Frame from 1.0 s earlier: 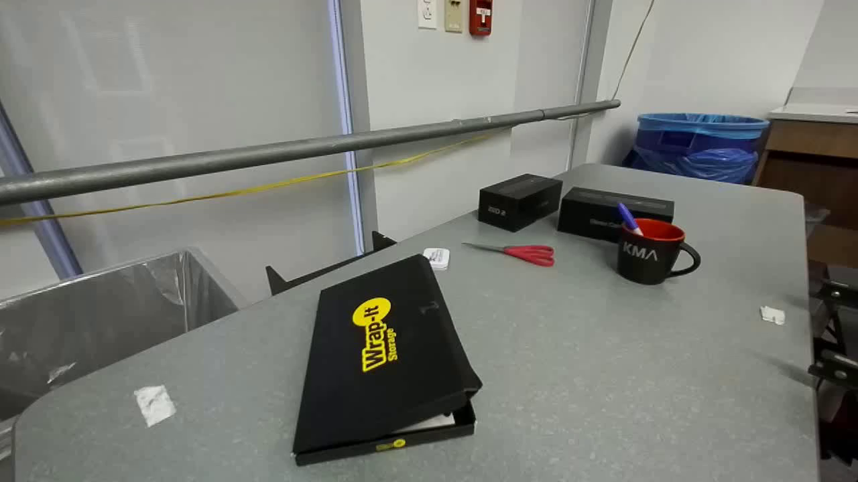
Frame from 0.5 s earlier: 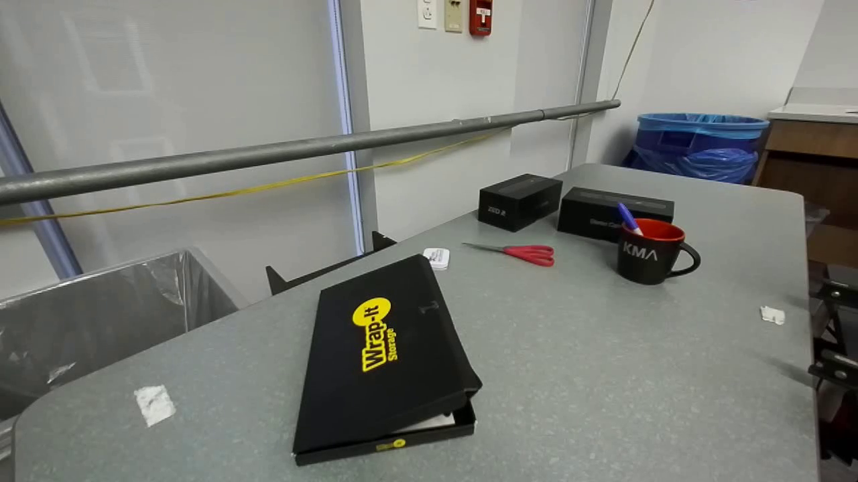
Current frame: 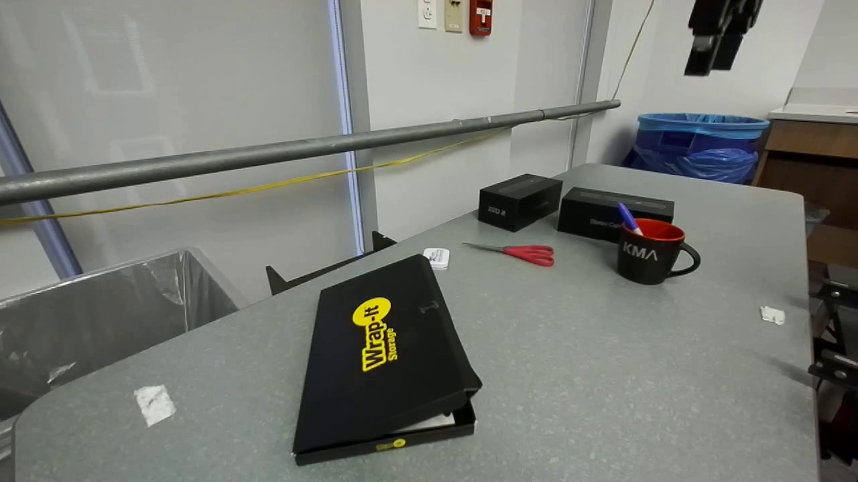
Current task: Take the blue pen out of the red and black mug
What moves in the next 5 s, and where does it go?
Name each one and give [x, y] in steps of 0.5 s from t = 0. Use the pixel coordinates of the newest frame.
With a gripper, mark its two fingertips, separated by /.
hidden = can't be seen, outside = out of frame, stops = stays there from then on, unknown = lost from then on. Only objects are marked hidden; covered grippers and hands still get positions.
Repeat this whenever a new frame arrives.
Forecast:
blue-capped marker pen: [641, 236] [641, 236] [641, 236] [641, 236] [641, 236] [641, 236] [641, 236] [641, 235] [643, 223] [658, 185] [672, 219]
gripper: [720, 65]/[698, 70] [692, 136]/[669, 151] [690, 138]/[668, 152] [683, 167]/[659, 183] [664, 182]/[638, 200] [645, 199]/[618, 218] [631, 213]/[612, 227] [620, 218]/[616, 221] [617, 203]/[613, 206] [635, 144]/[631, 146] [637, 198]/[635, 201]

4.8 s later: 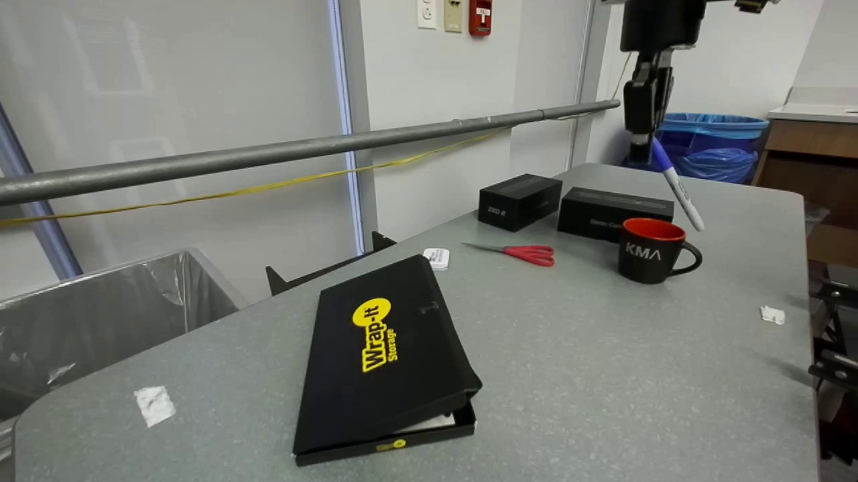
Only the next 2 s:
blue-capped marker pen: [676, 183] [667, 271] [657, 296] [648, 317] [641, 332]
gripper: [641, 159]/[638, 161] [629, 252]/[627, 256] [608, 278]/[606, 285] [599, 265]/[590, 289] [596, 257]/[584, 287]

